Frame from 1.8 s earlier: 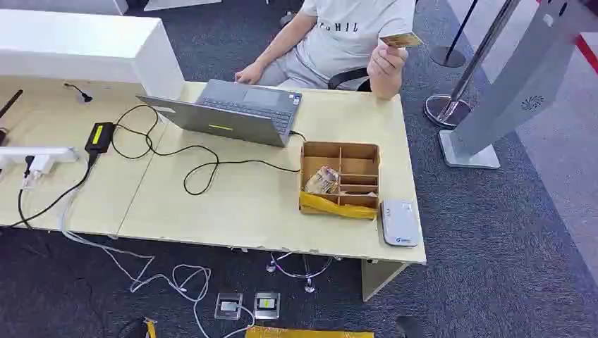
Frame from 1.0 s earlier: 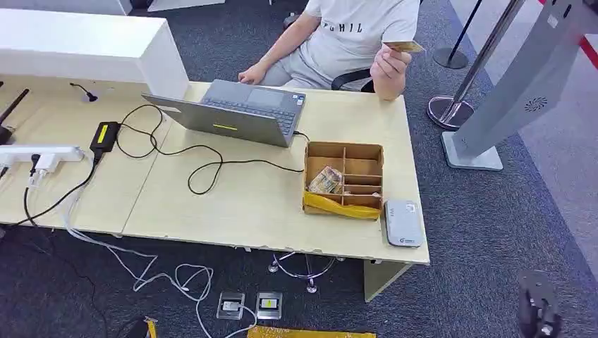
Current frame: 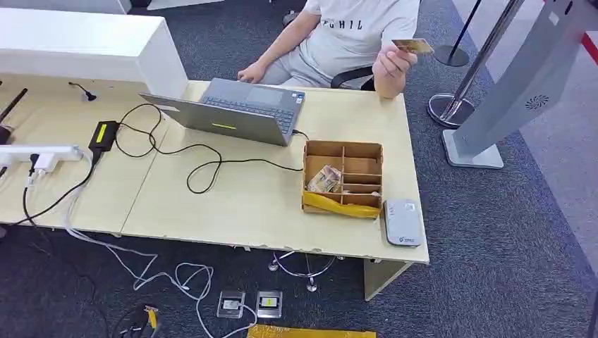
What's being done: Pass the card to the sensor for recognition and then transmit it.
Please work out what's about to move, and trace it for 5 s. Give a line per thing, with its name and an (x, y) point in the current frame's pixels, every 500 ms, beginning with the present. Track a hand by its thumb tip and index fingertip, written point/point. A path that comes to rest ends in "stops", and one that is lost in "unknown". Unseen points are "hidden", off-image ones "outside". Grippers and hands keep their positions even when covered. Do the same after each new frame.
gold card: (412, 46) (435, 73) (437, 100) (439, 127) (425, 116) (429, 118) (420, 132) (411, 138) (417, 133) (426, 129) (425, 132)
right robot hand: outside (500, 101)/(518, 53) (466, 113)/(477, 73) (433, 124)/(436, 93) (435, 126)/(432, 118) (438, 125)/(442, 117) (440, 132)/(435, 97) (438, 135)/(431, 89) (433, 136)/(424, 111) (434, 133)/(431, 121) (432, 136)/(430, 126)
human hand on the right: (392, 48)/(399, 52) (417, 65)/(429, 78) (423, 92)/(438, 102) (429, 118)/(447, 126) (415, 111)/(430, 120) (417, 112)/(434, 120) (413, 123)/(428, 130) (410, 128)/(424, 134) (414, 127)/(428, 134) (413, 116)/(403, 117) (377, 104)/(369, 107)

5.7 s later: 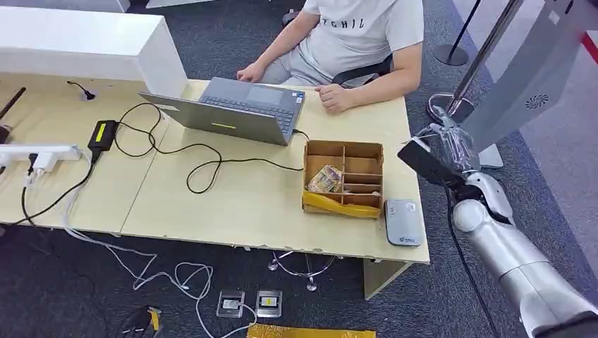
gold card: (420, 138) (449, 166) (446, 187) (425, 195) (409, 198) (407, 201) (418, 207) (420, 206) (419, 185) (432, 128) (422, 123)
right robot hand: (428, 143)/(423, 133) (454, 171)/(449, 163) (451, 192)/(446, 185) (429, 200)/(423, 193) (413, 202)/(407, 194) (410, 205)/(405, 197) (420, 211)/(417, 201) (423, 210)/(420, 200) (417, 190)/(415, 179) (434, 133)/(429, 123) (424, 129)/(418, 119)
human hand on the right: (317, 89)/(321, 95) (315, 89)/(320, 95) (314, 89)/(320, 96) (314, 90)/(320, 96) (314, 90)/(320, 96) (314, 90)/(320, 96) (314, 89)/(320, 95) (316, 85)/(320, 91) (335, 81)/(333, 91) (395, 90)/(370, 109) (409, 111)/(384, 120)

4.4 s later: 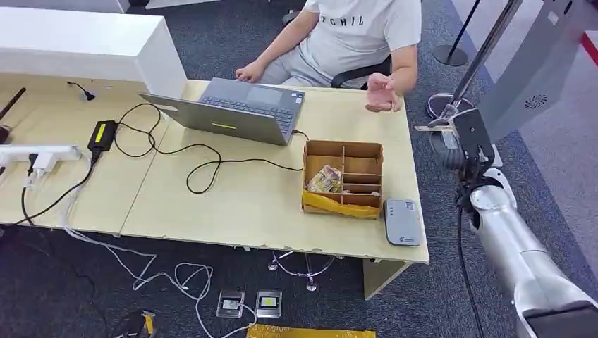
gold card: (434, 129) (424, 123) (415, 122) (343, 80) hidden hidden hidden hidden hidden hidden hidden
right robot hand: (435, 134)/(431, 124) (426, 129)/(420, 119) (415, 128)/(410, 119) (398, 138)/(432, 104) (400, 146)/(433, 105) (400, 153)/(431, 102) (389, 164)/(418, 103) (383, 184)/(407, 120) (375, 188)/(394, 133) (366, 192)/(382, 145) (361, 195)/(374, 153)
human hand on the right: (392, 85)/(367, 106) (410, 110)/(382, 119) (403, 117)/(392, 123) (349, 78)/(346, 86) (336, 86)/(331, 93) (326, 88)/(318, 98) (327, 83)/(316, 100) (323, 87)/(316, 102) (324, 90)/(316, 103) (325, 94)/(317, 104) (325, 95)/(317, 105)

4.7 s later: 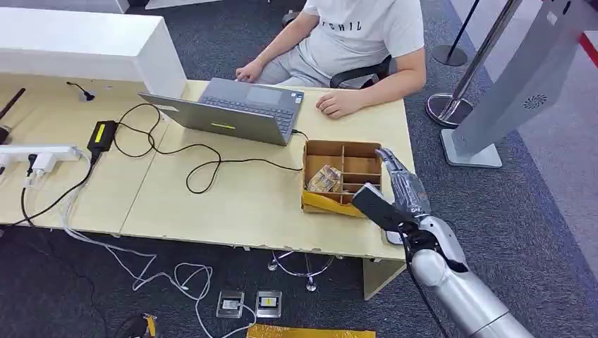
right robot hand: (363, 194)/(377, 150) (360, 195)/(373, 155) (357, 196)/(369, 159) (351, 197)/(361, 158) (334, 198)/(346, 151) (333, 205)/(348, 156) (337, 211)/(353, 162) (361, 218)/(377, 169) (365, 213)/(380, 162) (364, 211)/(379, 157) (360, 204)/(373, 151)
left robot hand: (156, 330)/(147, 320) (156, 330)/(147, 320) (157, 330)/(148, 320) (161, 315)/(151, 304) (177, 255)/(164, 241) (179, 255)/(166, 240) (169, 274)/(157, 260) (144, 331)/(135, 321) outside outside outside

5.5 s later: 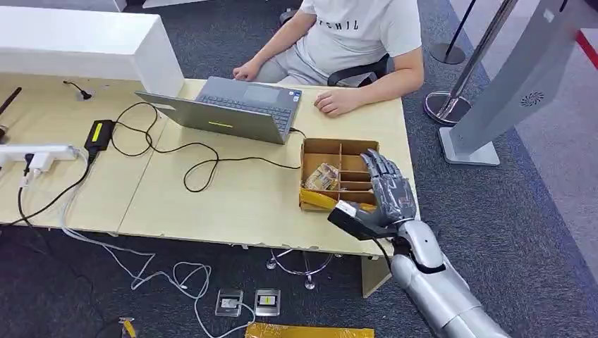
gold card: (357, 190) (357, 190) (359, 190) (361, 190) (363, 190) (363, 190) (361, 190) (354, 190) (357, 178) (360, 166) (363, 155)
right robot hand: (347, 204)/(362, 155) (347, 208)/(358, 162) (350, 205)/(359, 170) (354, 201)/(360, 178) (358, 198)/(362, 186) (358, 198)/(362, 186) (356, 198)/(360, 187) (349, 197)/(350, 186) (351, 185)/(351, 174) (354, 172)/(352, 162) (357, 160)/(354, 150)

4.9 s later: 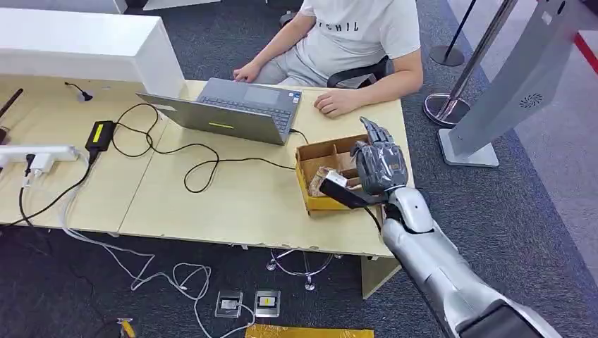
gold card: (363, 157) (366, 145) (371, 132) (376, 118) (380, 104) (343, 76) (335, 86) (332, 90) (329, 94) (327, 97) (326, 100)
right robot hand: (356, 162)/(353, 152) (359, 152)/(356, 141) (363, 144)/(364, 127) (368, 137)/(374, 111) (372, 130)/(384, 96) (368, 134)/(394, 84) (408, 126)/(435, 82) (497, 167)/(524, 133) (540, 266)/(562, 252) outside outside
human hand on the right: (323, 95)/(315, 105) (334, 87)/(333, 94) (347, 87)/(348, 95) (360, 90)/(362, 100) (373, 93)/(376, 105) (352, 77)/(340, 87) (344, 80)/(338, 92) (338, 77)/(337, 89) (332, 82)/(334, 93) (329, 86)/(332, 96) (328, 91)/(331, 100)
human hand on the left: (234, 71)/(236, 78) (234, 70)/(236, 78) (234, 70)/(236, 78) (234, 70)/(236, 78) (234, 70)/(236, 78) (234, 70)/(237, 78) (235, 71)/(238, 78) (235, 71)/(238, 78) (239, 68)/(238, 74) (263, 67)/(245, 69) (278, 77)/(266, 82)

